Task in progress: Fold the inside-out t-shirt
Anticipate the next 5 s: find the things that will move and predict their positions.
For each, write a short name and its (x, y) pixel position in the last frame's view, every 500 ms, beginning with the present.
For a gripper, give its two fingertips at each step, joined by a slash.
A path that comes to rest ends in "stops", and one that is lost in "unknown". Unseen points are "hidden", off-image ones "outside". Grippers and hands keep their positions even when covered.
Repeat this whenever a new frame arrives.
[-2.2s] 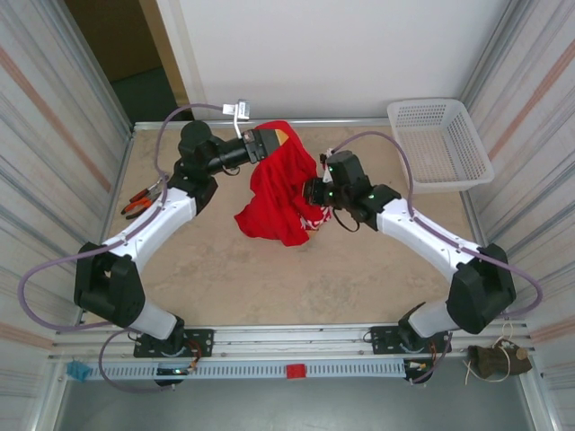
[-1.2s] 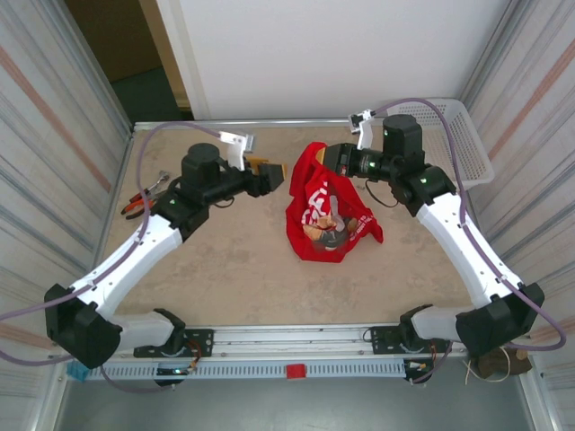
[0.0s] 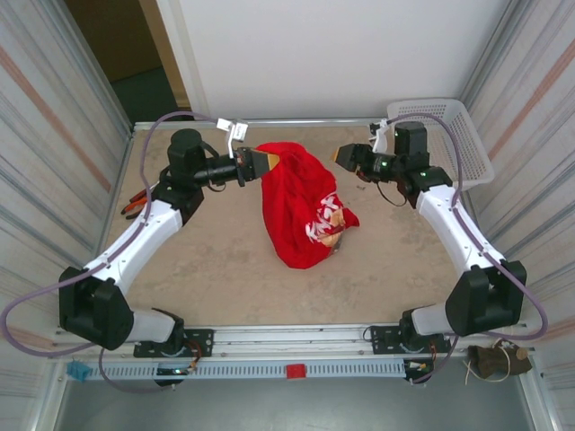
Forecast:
red t-shirt: (303, 204) (298, 208) (296, 208) (293, 205) (298, 214) (299, 214) (299, 213) (300, 217) (300, 216) (302, 208) (297, 200)
robot's left gripper: (278, 159)/(278, 159) (281, 162)/(281, 162) (281, 162)/(281, 162) (246, 142)/(253, 140) (274, 170)/(290, 179) (290, 178)/(307, 185) (278, 160)/(284, 162) (287, 165)/(300, 172) (304, 168)/(318, 175) (292, 149)/(293, 149) (279, 131)/(279, 131)
robot's right gripper: (333, 157)/(342, 162) (316, 178)/(332, 176) (304, 163)/(304, 163) (317, 141)/(317, 141) (318, 131)/(318, 131) (311, 137)/(311, 137) (330, 139)/(330, 139) (331, 140)/(331, 140) (329, 141)/(329, 141) (341, 147)/(341, 147) (315, 178)/(328, 176)

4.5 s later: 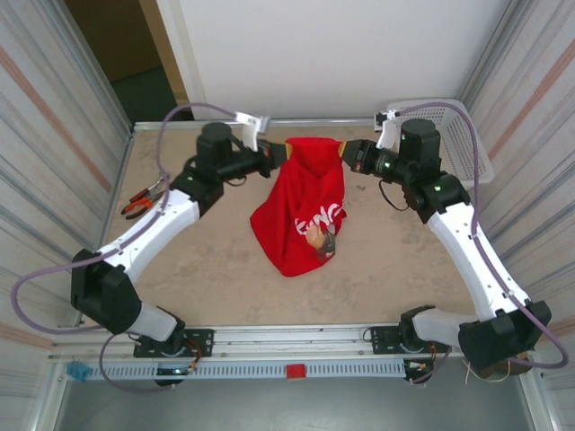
red t-shirt: (302, 208) (297, 200) (297, 198) (302, 204) (307, 209) (308, 209) (305, 199) (288, 207) (287, 207) (304, 234) (304, 235)
robot's left gripper: (292, 148)/(292, 148) (279, 131)/(279, 131) (291, 132)/(291, 132) (269, 119)/(278, 117) (291, 192)/(310, 202) (298, 182)/(314, 189) (289, 167)/(289, 167) (288, 169)/(288, 169) (285, 169)/(285, 169) (256, 168)/(264, 168) (290, 191)/(303, 201)
robot's right gripper: (341, 147)/(341, 147) (314, 179)/(327, 176) (291, 186)/(307, 183) (318, 179)/(319, 179) (324, 179)/(324, 179) (324, 180)/(324, 180) (338, 176)/(347, 180) (326, 190)/(345, 189) (316, 187)/(316, 187) (326, 188)/(326, 188) (323, 188)/(323, 188)

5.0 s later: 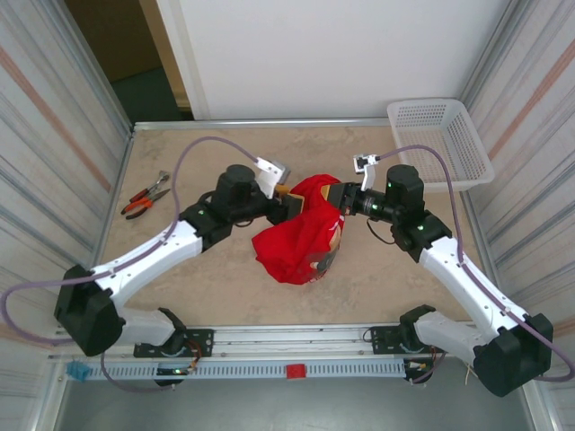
red t-shirt: (304, 235) (304, 235) (295, 216) (289, 202) (294, 207) (295, 207) (295, 208) (296, 211) (300, 213) stops
robot's left gripper: (290, 191)/(303, 200) (304, 188)/(314, 195) (293, 158)/(293, 158) (291, 145)/(291, 145) (298, 154)/(298, 154) (297, 155)/(297, 155) (289, 149)/(289, 149) (260, 168)/(266, 163) (289, 175)/(305, 186) (296, 177)/(304, 183) (283, 154)/(283, 154)
robot's right gripper: (323, 188)/(323, 188) (323, 188)/(323, 188) (331, 185)/(340, 187) (320, 183)/(338, 179) (303, 172)/(314, 167) (308, 166)/(324, 160) (306, 168)/(306, 168) (312, 159)/(312, 159) (311, 161)/(311, 161) (312, 162)/(312, 162) (321, 164)/(321, 164)

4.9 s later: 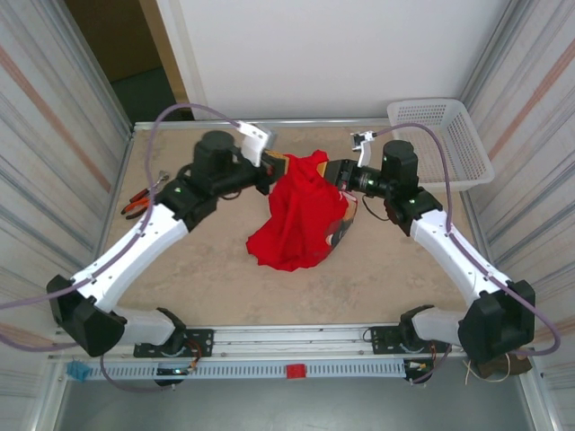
red t-shirt: (304, 215) (288, 215) (289, 221) (289, 225) (287, 225) (286, 225) (286, 230) (283, 228) (286, 223) (291, 217) (293, 218)
robot's left gripper: (289, 161)/(289, 161) (282, 150)/(282, 150) (285, 159)/(285, 159) (280, 157)/(280, 157) (272, 149)/(272, 149) (272, 151)/(272, 151) (268, 171)/(268, 171) (268, 162)/(268, 162) (264, 188)/(264, 188) (247, 200)/(256, 202) (267, 209)/(277, 211)
robot's right gripper: (320, 166)/(320, 166) (329, 167)/(339, 167) (294, 168)/(307, 161) (308, 146)/(308, 146) (310, 149)/(327, 152) (279, 166)/(282, 169) (315, 141)/(316, 142) (263, 191)/(279, 195) (290, 186)/(290, 186) (300, 185)/(301, 185) (302, 182)/(302, 182)

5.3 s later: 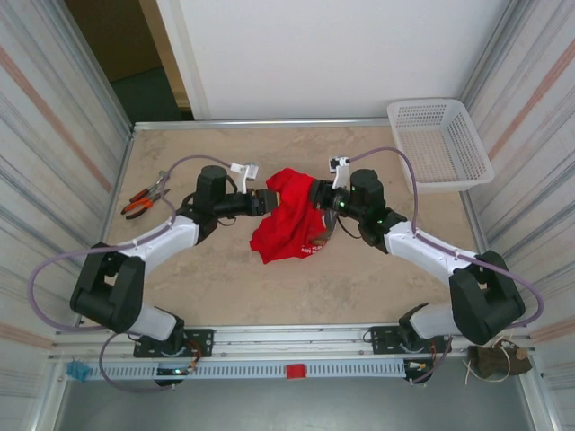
robot's left gripper: (274, 198)/(282, 199) (280, 177)/(280, 177) (279, 168)/(279, 168) (279, 168)/(279, 168) (266, 165)/(266, 165) (263, 177)/(271, 180) (278, 194)/(289, 202) (285, 192)/(295, 202) (282, 194)/(293, 204) (288, 196)/(297, 206) (300, 180)/(300, 180)
robot's right gripper: (303, 183)/(303, 183) (318, 184)/(318, 184) (323, 192)/(340, 192) (291, 195)/(307, 189) (312, 176)/(312, 176) (310, 180)/(310, 180) (311, 184)/(311, 184) (311, 182)/(311, 182) (313, 180)/(313, 180) (313, 182)/(313, 182) (316, 178)/(318, 178)

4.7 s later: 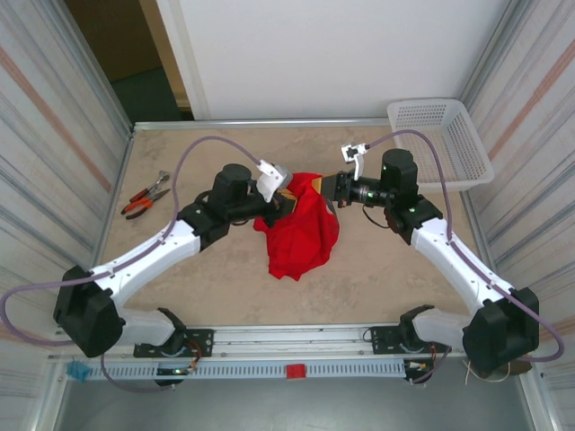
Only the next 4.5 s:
red t-shirt: (299, 224) (295, 217) (295, 217) (294, 216) (300, 162) (305, 158) (311, 154) (311, 148) (317, 149) (259, 115)
robot's left gripper: (294, 197)/(297, 201) (292, 150)/(292, 150) (287, 146)/(287, 146) (287, 146)/(287, 146) (255, 100)/(255, 100) (218, 147)/(235, 148) (262, 206)/(278, 210) (264, 203)/(283, 206) (283, 192)/(283, 192) (168, 73)/(168, 73)
robot's right gripper: (314, 181)/(314, 181) (319, 175)/(329, 175) (309, 184)/(324, 178) (280, 179)/(290, 176) (303, 82)/(304, 82) (312, 49)/(313, 49) (300, 67)/(301, 67) (307, 63)/(307, 63) (314, 62)/(315, 62) (359, 45)/(359, 45)

